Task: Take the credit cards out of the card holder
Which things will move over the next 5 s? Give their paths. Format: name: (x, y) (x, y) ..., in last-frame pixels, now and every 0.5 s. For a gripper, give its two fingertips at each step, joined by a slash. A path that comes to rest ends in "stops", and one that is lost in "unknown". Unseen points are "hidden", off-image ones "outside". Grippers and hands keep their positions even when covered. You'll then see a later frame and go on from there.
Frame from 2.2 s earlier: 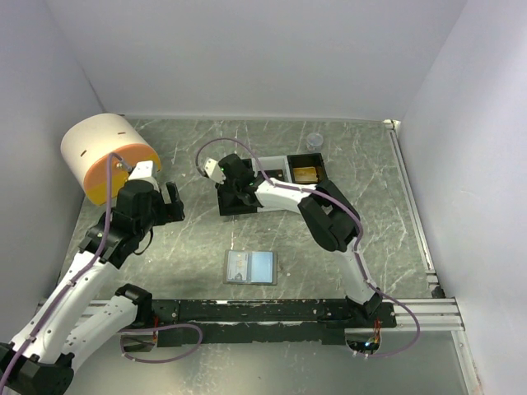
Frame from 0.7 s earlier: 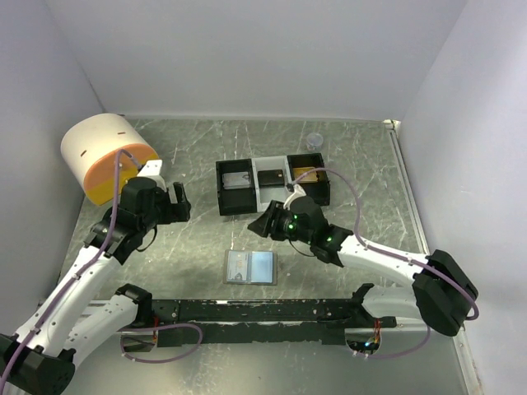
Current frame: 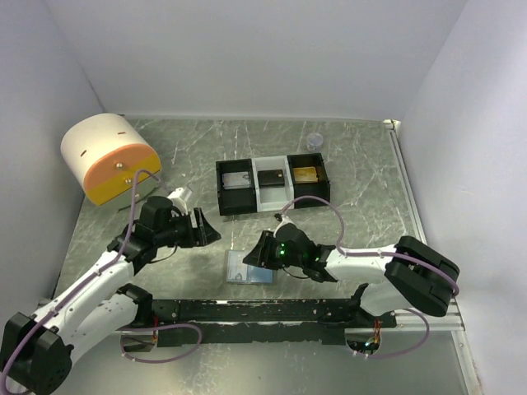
robot's left gripper: (205, 237)/(220, 236) (220, 252)/(231, 252) (227, 261)/(234, 261) (229, 268)/(231, 268) (226, 270)/(227, 270) (229, 256)/(234, 257) (230, 266)/(232, 266) (231, 267)/(232, 267) (231, 267)/(232, 267) (231, 267)/(232, 267) (230, 265)/(238, 267)

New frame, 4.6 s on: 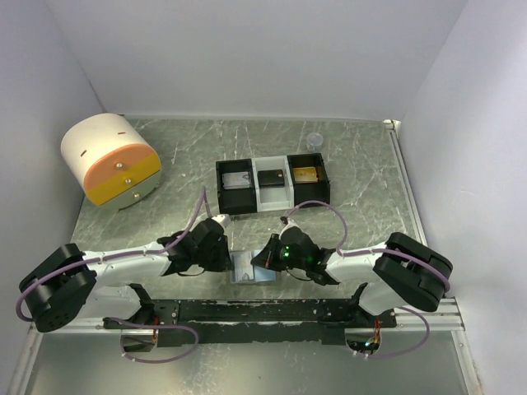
robot's left gripper: (231, 267)/(232, 267) (231, 262)/(240, 263) (236, 271)/(239, 271) (236, 272)/(238, 272) (236, 271)/(237, 272) (239, 270)/(239, 270) stops

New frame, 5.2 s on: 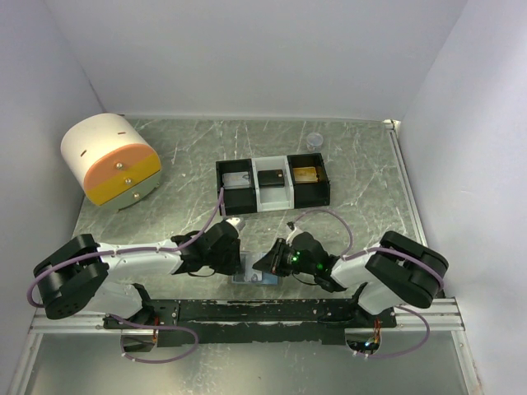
silver credit card: (254, 267) (259, 259) (262, 255) (257, 250) (253, 230) (240, 196) hidden hidden hidden hidden hidden
robot's left gripper: (242, 271)/(242, 271) (239, 270)/(240, 270) (232, 257)/(245, 261) (196, 223)/(223, 229) (155, 208)/(185, 206) (147, 206)/(178, 203) stops
robot's right gripper: (253, 266)/(255, 266) (260, 258)/(261, 258) (263, 253)/(264, 253) (259, 255)/(260, 255) (254, 235)/(255, 234) (254, 192)/(255, 191) (234, 178)/(235, 177) (237, 178)/(237, 177) (235, 177)/(235, 176) (235, 180)/(236, 173) (234, 187)/(236, 172)

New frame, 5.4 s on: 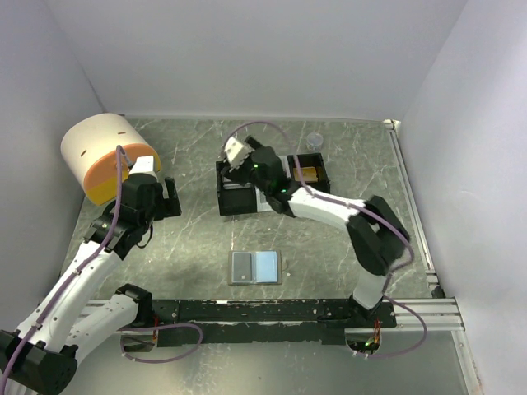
robot's left gripper: (146, 204)/(175, 200) (147, 204)/(176, 201) (147, 205)/(176, 201) (148, 205)/(176, 202) (148, 205)/(176, 202) (148, 205)/(176, 202) (149, 205)/(177, 202) (176, 212)/(198, 212) (173, 217)/(195, 215) stops
robot's right gripper: (234, 165)/(250, 146) (254, 190)/(277, 187) (238, 235)/(260, 232) (236, 255)/(255, 252) (231, 260)/(248, 257) (232, 260)/(250, 258) (234, 260)/(248, 259) (233, 258)/(248, 258) (231, 263)/(251, 260) stops

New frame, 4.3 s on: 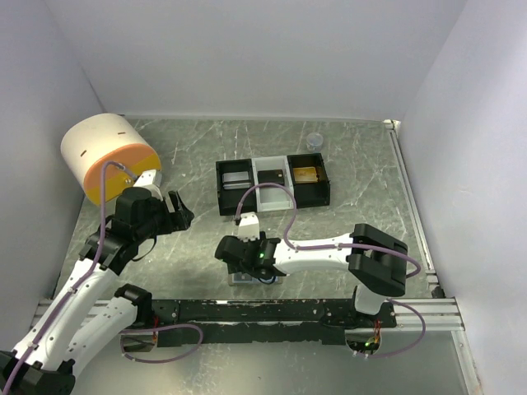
open card holder with blue sleeves: (255, 267) (254, 267) (252, 266) (247, 263) (245, 262) (245, 262) (244, 262) (244, 262) (248, 261) stops
black credit card: (242, 267) (242, 267) (240, 266) (237, 262) (236, 261) (236, 261) (235, 261) (235, 261) (241, 260) (251, 260) (255, 260)
robot's left gripper: (169, 217)/(192, 214) (170, 218)/(192, 214) (170, 218)/(193, 215) (195, 227)/(211, 226) (214, 252)/(224, 252) (221, 267)/(227, 266) (224, 266)/(230, 266) (230, 267)/(234, 266) (237, 266)/(242, 266) (250, 267)/(260, 269) (241, 258)/(254, 261)
robot's right gripper: (233, 262)/(254, 258) (232, 264)/(253, 260) (233, 262)/(249, 259) (231, 255)/(244, 256) (229, 255)/(243, 256) (229, 255)/(243, 255) (229, 255)/(243, 256) (228, 255)/(242, 255) (235, 249)/(256, 249) (253, 247)/(275, 249) (252, 251)/(267, 252)

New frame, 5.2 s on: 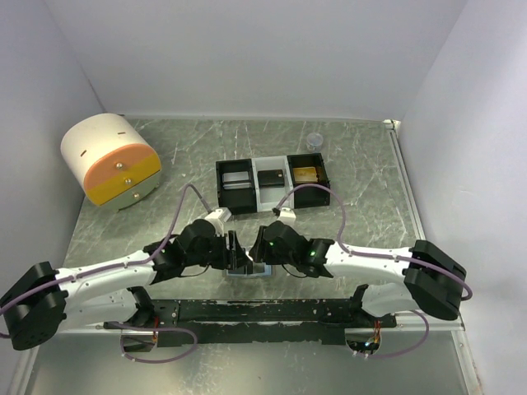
black credit card: (255, 260) (254, 260) (254, 260) (254, 260) (255, 259) (254, 260) (252, 260) (252, 260) (251, 260) (248, 259) (239, 251)
robot's left gripper: (237, 259)/(250, 261) (238, 265)/(251, 265) (241, 264)/(253, 263) (244, 266)/(251, 264) (250, 266)/(251, 265) (249, 266)/(249, 266) (248, 267)/(248, 267) (247, 266)/(249, 266) (249, 266)/(251, 265) (247, 265)/(247, 265) (237, 256)/(237, 256)

